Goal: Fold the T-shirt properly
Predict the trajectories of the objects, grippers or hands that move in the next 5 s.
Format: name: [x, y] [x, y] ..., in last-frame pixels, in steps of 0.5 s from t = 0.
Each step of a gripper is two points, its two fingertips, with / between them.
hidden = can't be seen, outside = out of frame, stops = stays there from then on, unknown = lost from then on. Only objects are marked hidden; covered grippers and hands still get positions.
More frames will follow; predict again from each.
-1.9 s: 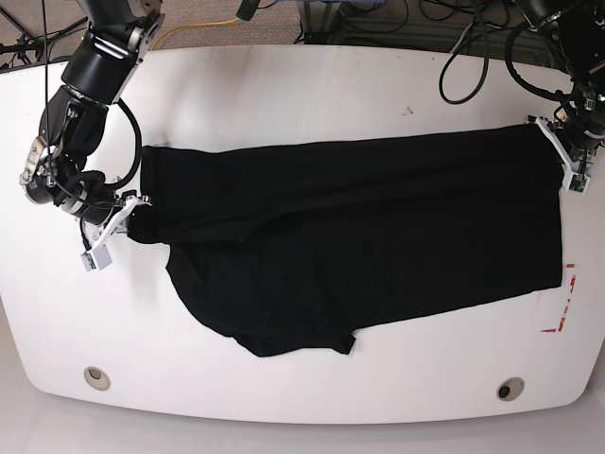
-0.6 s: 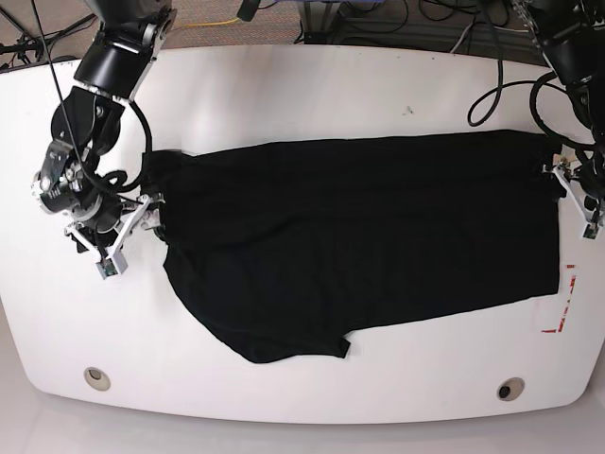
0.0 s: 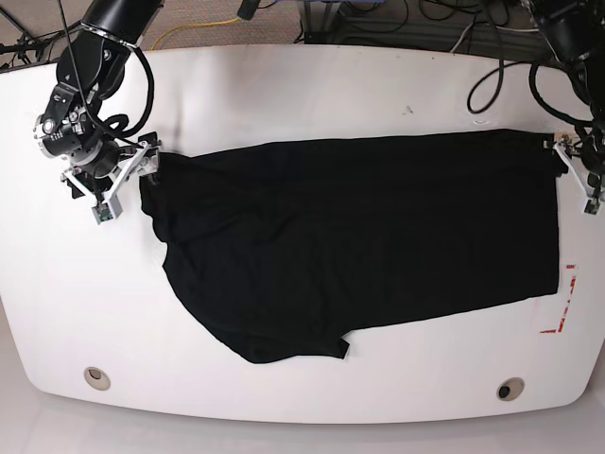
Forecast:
black T-shirt: [354, 236] [354, 236] [349, 233] [337, 207] [331, 188] [331, 183] stops
robot's left gripper: [586, 187]/[557, 178] [560, 163]/[530, 153] [545, 156]/[535, 153] [553, 150]/[550, 149] [556, 129]/[553, 128] [563, 131]/[549, 124] stops
robot's right gripper: [160, 185]/[119, 196] [169, 175]/[133, 181] [154, 178]/[152, 178] [137, 132]/[134, 133] [133, 92]/[125, 94] [132, 107]/[89, 117] [170, 123]/[128, 137] [183, 140]/[140, 152] [186, 134]/[160, 141] [176, 137]/[174, 137] [173, 161]/[171, 162]

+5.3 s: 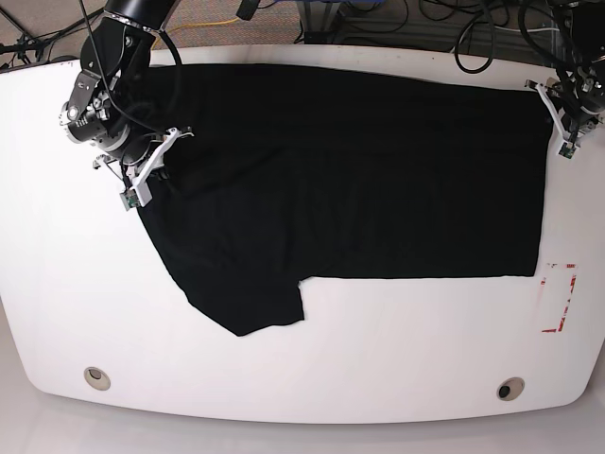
robot's left gripper: [560, 132]/[546, 125] [564, 142]/[549, 135] [584, 170]/[557, 156] outside/[583, 188] [570, 158]/[543, 147] [561, 135]/[535, 125] [593, 135]/[566, 127] outside/[579, 227] [566, 256]/[540, 256] [565, 254]/[543, 259] [538, 265]/[515, 269]
robot's right gripper: [171, 178]/[170, 179] [162, 178]/[155, 180] [167, 190]/[127, 200] [162, 228]/[123, 234] [175, 260]/[140, 261] [189, 274]/[156, 271] [191, 271]/[187, 271] stops

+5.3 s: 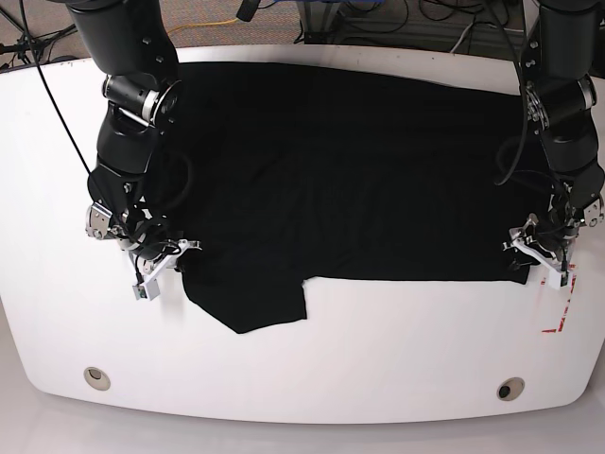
black T-shirt: [340, 183] [335, 177] [329, 172] [323, 166] [320, 137] [321, 119] [317, 108] stops
robot's left gripper: [529, 268]/[510, 271] [529, 269]/[528, 269] [526, 272]/[525, 272] [528, 245]/[527, 244] [531, 188]/[530, 188] [536, 160]/[534, 159] [551, 144]/[523, 134] [573, 166]/[544, 155] [585, 155]/[555, 145] [582, 134]/[552, 126] [564, 127]/[536, 121]
robot's right gripper: [190, 268]/[187, 268] [188, 269]/[187, 269] [148, 279]/[146, 279] [120, 241]/[118, 241] [123, 177]/[121, 178] [125, 140]/[123, 140] [127, 132]/[82, 136] [151, 167]/[110, 173] [180, 181]/[142, 190] [199, 180]/[163, 188] [181, 181]/[178, 181]

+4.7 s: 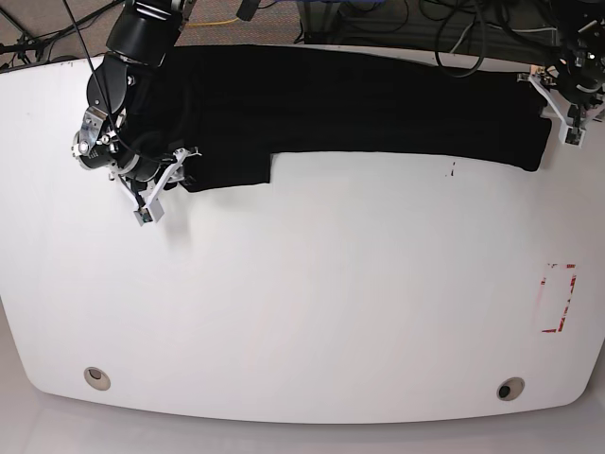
black T-shirt: [320, 108] [319, 108] [325, 104] [324, 103] [322, 103] [324, 103] [322, 108] [314, 128] [308, 140] stops
robot's left gripper: [571, 127]/[542, 120] [562, 118]/[534, 112] [564, 119]/[536, 114] [559, 124]/[531, 117] [561, 130]/[534, 122] [566, 131]/[538, 122] [564, 130]/[536, 121] [550, 150]/[522, 143] [568, 152]/[539, 144] [561, 161]/[534, 156] [550, 153]/[525, 152]
robot's right gripper: [195, 183]/[174, 187] [175, 183]/[172, 184] [176, 133]/[173, 133] [158, 118]/[155, 119] [156, 105]/[116, 114] [193, 105]/[172, 113] [176, 108]/[167, 109] [154, 143]/[146, 144] stops

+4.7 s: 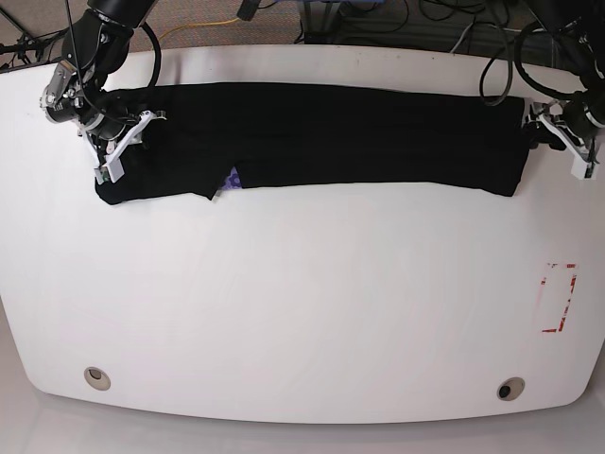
black T-shirt: [308, 140] [308, 140] [309, 141] [310, 143] [314, 142] [282, 143] [264, 143] [258, 143] stops
robot's left gripper: [553, 153]/[528, 151] [539, 154]/[515, 153] [523, 159]/[499, 158] [510, 161]/[507, 161] [519, 163]/[516, 162] [451, 163]/[447, 161] [363, 168]/[360, 164] [333, 164]/[330, 160] [316, 157]/[314, 154] [312, 167]/[303, 153] [297, 185]/[279, 156]

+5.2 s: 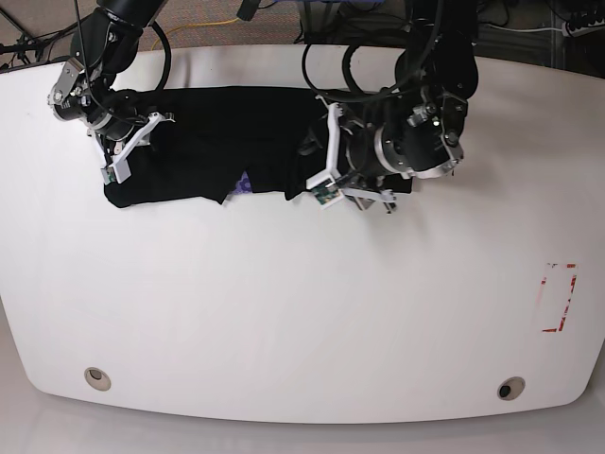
black T-shirt: [255, 143] [255, 143] [258, 143] [258, 143] [259, 144] [260, 146] [267, 148] stops
robot's left gripper: [320, 188]/[301, 158] [385, 161]/[377, 153] [384, 135]/[378, 125] [349, 180]/[342, 170] [300, 189]/[295, 180] [310, 195]/[303, 185] [407, 178]/[399, 171] [407, 167]/[399, 161] stops
robot's right gripper: [165, 147]/[157, 147] [165, 147]/[157, 147] [166, 147]/[157, 147] [166, 147]/[158, 148] [169, 147]/[160, 148] [170, 151]/[161, 151] [167, 159]/[151, 161] [166, 177]/[150, 177] [126, 173]/[88, 166] [138, 165]/[107, 154] [161, 168]/[141, 162]

